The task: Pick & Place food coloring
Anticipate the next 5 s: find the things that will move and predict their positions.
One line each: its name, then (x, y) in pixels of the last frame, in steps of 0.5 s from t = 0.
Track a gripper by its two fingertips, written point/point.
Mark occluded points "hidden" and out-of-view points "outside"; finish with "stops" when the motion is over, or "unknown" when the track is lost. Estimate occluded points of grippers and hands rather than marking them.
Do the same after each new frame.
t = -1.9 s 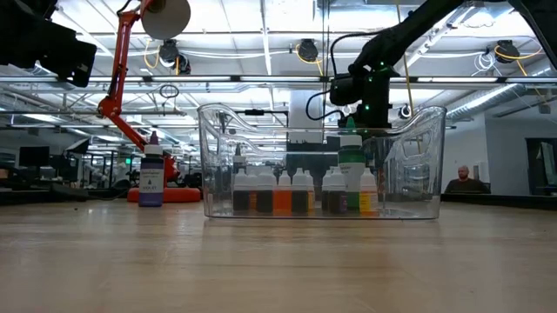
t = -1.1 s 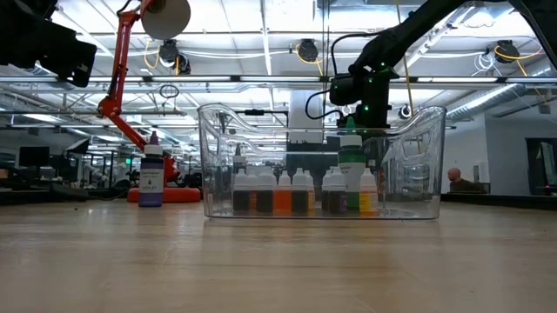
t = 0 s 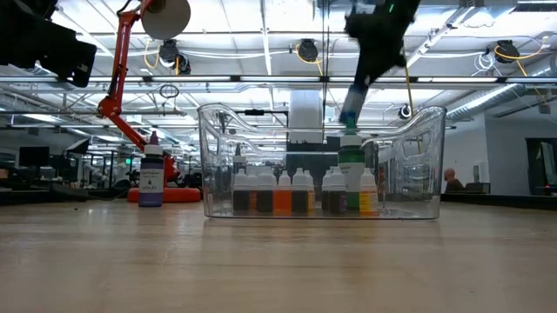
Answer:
blue food coloring bottle: (353, 101) (376, 50) (386, 61) (386, 105) (382, 134) (377, 153) (373, 156) (372, 163) stops
robot's right gripper: (359, 83)/(363, 85) (383, 14)/(385, 21) (395, 43)/(394, 47) (393, 86)/(392, 87) (387, 115)/(386, 115) (385, 131)/(384, 132) (379, 132)/(379, 133) (377, 135)/(377, 136) (380, 138)/(381, 140) (359, 88)/(367, 100) (287, 28)/(294, 39)

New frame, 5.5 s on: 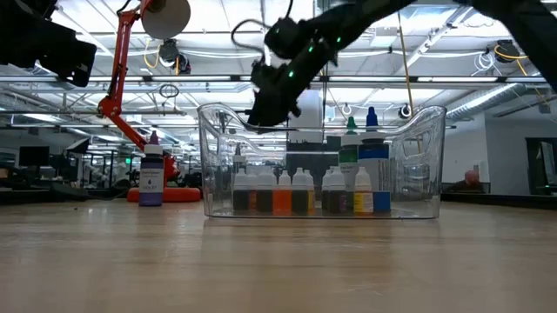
black food coloring bottle: (238, 173) (238, 173) (238, 173) (238, 173) (240, 173) (257, 107) (276, 75) (295, 118) (300, 144) (300, 155) (304, 158)
robot's right gripper: (257, 114)/(266, 117) (244, 142)/(253, 145) (240, 150)/(249, 154) (237, 152)/(246, 156) (240, 154)/(248, 156) (234, 115)/(237, 117) (292, 29)/(293, 33) (298, 94)/(299, 96) (293, 116)/(295, 117) (296, 127)/(299, 128) (299, 129)/(302, 131)

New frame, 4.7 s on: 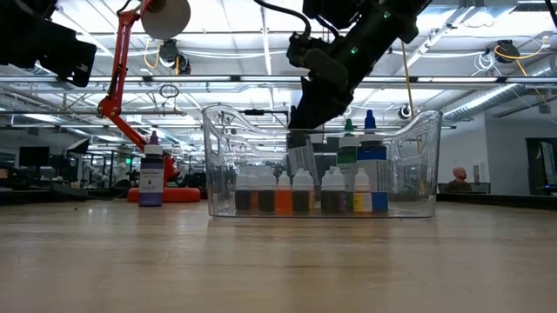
black food coloring bottle: (301, 157) (306, 159) (309, 166) stops
robot's left gripper: (98, 48)/(77, 34) (98, 47)/(77, 34) (98, 47)/(77, 34) (98, 48)/(77, 34) (98, 48)/(77, 34) (98, 47)/(77, 34) (100, 35)/(79, 20) (100, 32)/(79, 15) (100, 30)/(79, 14) (106, 63)/(88, 48) (119, 102)/(123, 91)
robot's right gripper: (296, 127)/(299, 128) (300, 130)/(303, 132) (302, 143)/(305, 144) (296, 139)/(305, 144) (303, 78)/(310, 89) (368, 32)/(366, 47) (411, 63)/(405, 74) (435, 67)/(425, 75) stops

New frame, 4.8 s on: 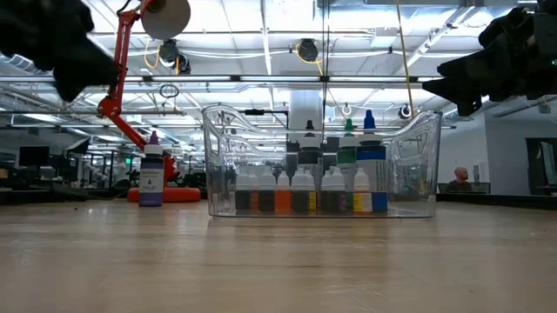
robot's left gripper: (128, 81)/(126, 68) (130, 127)/(137, 121) (150, 147)/(152, 153) (161, 145)/(159, 152) (162, 156)/(158, 160) (162, 160)/(155, 162) (154, 158)/(157, 158) (143, 164)/(149, 159) (162, 120)/(174, 115) (147, 153)/(156, 152) (151, 157)/(159, 159)

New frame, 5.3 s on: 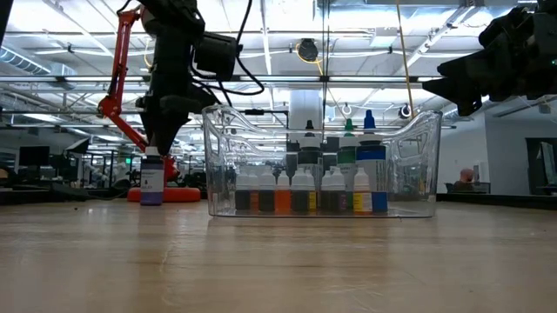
violet food coloring bottle: (152, 172) (152, 172) (152, 172) (152, 172) (152, 172) (152, 172) (162, 149) (192, 94) (232, 79) (247, 99) (245, 127)
robot's left gripper: (154, 154)/(161, 158) (155, 148)/(163, 150) (153, 159)/(162, 159) (152, 158)/(162, 160) (153, 158)/(162, 160) (151, 159)/(159, 160) (155, 156)/(160, 156) (196, 56)/(200, 50) (241, 57)/(241, 50) (256, 68)/(256, 61) (252, 101)/(251, 95)

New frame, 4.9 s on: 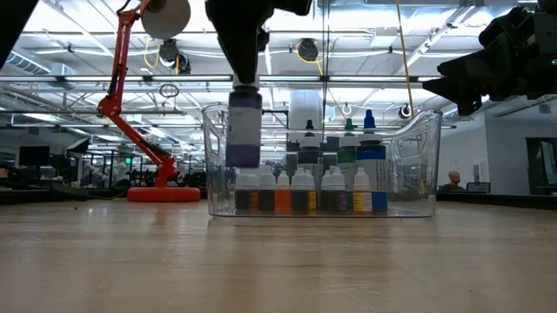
violet food coloring bottle: (245, 117) (245, 157) stops
robot's left gripper: (251, 93)/(251, 87) (253, 136)/(252, 132) (259, 140)/(258, 135) (257, 132)/(256, 115) (234, 11)/outside (156, 51)/(146, 26) (133, 68)/(119, 47) (134, 58)/(112, 34) (142, 80)/(125, 59) (145, 78)/(132, 65) (145, 77)/(132, 64)

